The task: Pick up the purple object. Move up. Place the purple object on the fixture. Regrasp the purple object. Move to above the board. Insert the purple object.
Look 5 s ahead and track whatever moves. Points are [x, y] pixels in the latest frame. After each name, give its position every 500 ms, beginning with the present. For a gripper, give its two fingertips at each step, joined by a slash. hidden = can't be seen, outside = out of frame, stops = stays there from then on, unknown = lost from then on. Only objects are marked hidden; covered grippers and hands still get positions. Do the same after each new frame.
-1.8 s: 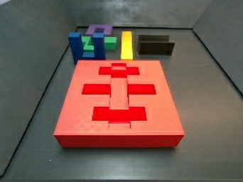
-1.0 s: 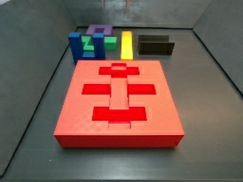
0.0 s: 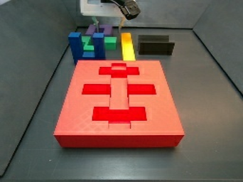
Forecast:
purple U-shaped block: [99, 31] [99, 31] [99, 31] [98, 31] [98, 31] [98, 31] [99, 29] [98, 21] [104, 13] [116, 4] [124, 9]
gripper: [119, 32]/[99, 32] [119, 32]/[99, 32] [117, 35]/[98, 34] [112, 37]/[100, 36] [110, 37]/[102, 36] [111, 37]/[102, 36] [111, 37]/[102, 37] [111, 26]/[102, 25] [118, 17]/[108, 17] [131, 5]/[121, 5] [140, 8]/[129, 8]

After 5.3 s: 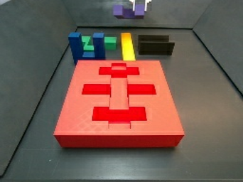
purple U-shaped block: [129, 12] [138, 16] [145, 21] [151, 25] [156, 28] [158, 32] [159, 37] stops
gripper: [146, 11]/[134, 11] [156, 14]/[144, 14] [162, 18]/[150, 19] [166, 24]/[155, 24] [172, 24]/[161, 25] [175, 30]/[164, 31] [181, 32]/[161, 33] [190, 33]/[165, 34] [185, 33]/[159, 32] [193, 28]/[166, 29] [198, 27]/[170, 28]

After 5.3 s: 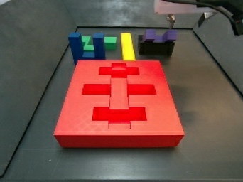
purple U-shaped block: [160, 38] [160, 38] [160, 38] [160, 38] [160, 38] [161, 38] [162, 38] [162, 38] [162, 33] hidden hidden
gripper: [199, 25]/[171, 26] [192, 26]/[166, 28] [185, 26]/[161, 29] [185, 33]/[161, 34] [186, 35]/[162, 35] [178, 37]/[167, 37] [178, 36]/[168, 37] [178, 36]/[168, 36] [177, 36]/[167, 36] outside outside

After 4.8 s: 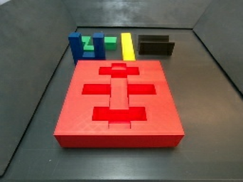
purple U-shaped block: hidden hidden hidden hidden [112, 6] [113, 30] [117, 59] [118, 78] [118, 87] [121, 91] [122, 95]
gripper: outside outside outside outside outside [152, 14]/[124, 14] [154, 57]/[129, 58] [153, 65]/[129, 66] [151, 77]/[127, 80] [155, 85]/[133, 86] [153, 87]/[131, 88]

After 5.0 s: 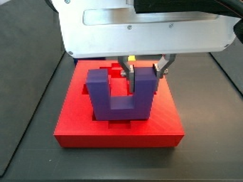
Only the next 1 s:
purple U-shaped block: [122, 95] [120, 101] [118, 107]
gripper: [153, 87]/[131, 88] [148, 90]/[127, 90] [147, 101]/[127, 101]

